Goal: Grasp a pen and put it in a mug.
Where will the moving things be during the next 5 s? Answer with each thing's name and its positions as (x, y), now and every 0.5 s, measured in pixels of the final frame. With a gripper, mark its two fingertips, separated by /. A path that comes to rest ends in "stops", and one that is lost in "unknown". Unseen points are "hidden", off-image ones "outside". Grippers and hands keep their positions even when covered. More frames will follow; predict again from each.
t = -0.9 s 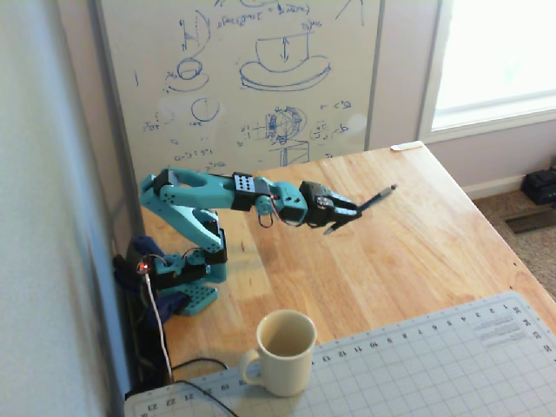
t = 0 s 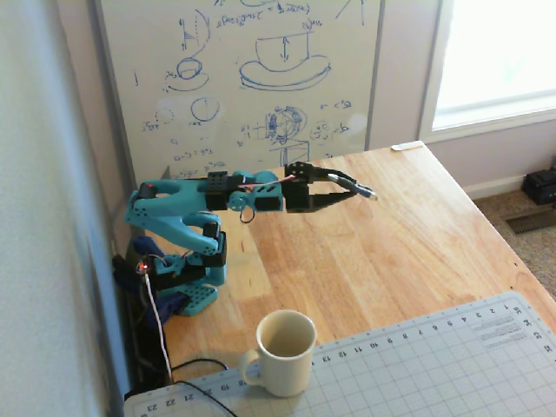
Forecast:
dark blue pen: (353, 186) (334, 216) (310, 271) (306, 280) (297, 281) (283, 284) (282, 311) (288, 334) stops
gripper: (359, 190)/(358, 186) (338, 216)/(339, 214) (313, 271)/(315, 269) (308, 292)/(310, 290) (303, 286)/(306, 285) (282, 291)/(285, 289) (283, 290)/(287, 287) (288, 274)/(295, 267) (322, 233)/(326, 226) (307, 226)/(310, 222) (278, 240)/(281, 236)

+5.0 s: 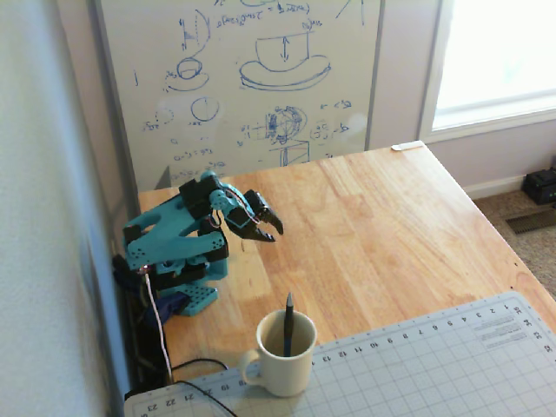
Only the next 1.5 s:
gripper: (278, 240)/(281, 236) (270, 258)/(274, 255) stops

